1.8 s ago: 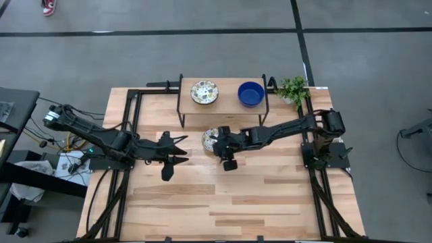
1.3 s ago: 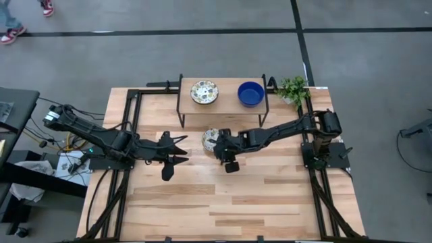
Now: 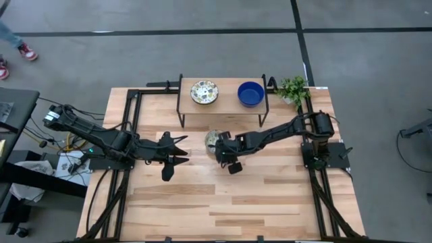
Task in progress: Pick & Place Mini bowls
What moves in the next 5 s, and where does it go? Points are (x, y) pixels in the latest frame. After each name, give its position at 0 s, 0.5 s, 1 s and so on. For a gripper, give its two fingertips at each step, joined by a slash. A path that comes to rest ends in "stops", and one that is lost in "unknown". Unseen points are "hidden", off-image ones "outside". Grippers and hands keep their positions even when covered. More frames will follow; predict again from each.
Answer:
white patterned mini bowl: (215, 141) (214, 141) (213, 142) (211, 142) (206, 142) (204, 134) (203, 120) (202, 107) (201, 91) (202, 85) (203, 87)
robot's right gripper: (222, 157)/(221, 152) (222, 155)/(221, 151) (219, 153)/(219, 153) (216, 155)/(216, 155) (213, 156)/(213, 156) (211, 147)/(211, 147) (210, 131)/(210, 131) (209, 121)/(209, 121) (205, 106)/(205, 106) (205, 99)/(205, 99) (207, 99)/(207, 99)

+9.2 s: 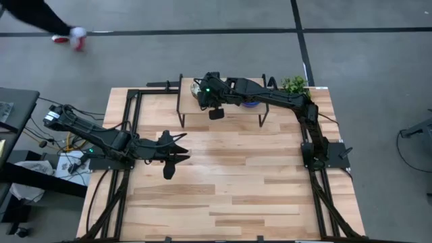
robot's left gripper: (189, 152)/(190, 157) (189, 152)/(190, 157) (189, 152)/(190, 157) (189, 152)/(190, 157) (189, 153)/(190, 158) (183, 145)/(183, 150) (163, 128)/(163, 134) (156, 128)/(156, 133) (162, 137)/(163, 141) (170, 148)/(170, 152) (170, 148)/(169, 152)
robot's right gripper: (206, 98)/(205, 93) (206, 99)/(205, 94) (205, 99)/(205, 94) (205, 100)/(204, 95) (205, 101)/(204, 95) (215, 99)/(216, 93) (241, 106)/(243, 100) (257, 125)/(257, 118) (258, 130)/(257, 123) (273, 131)/(271, 125) (272, 137)/(272, 133)

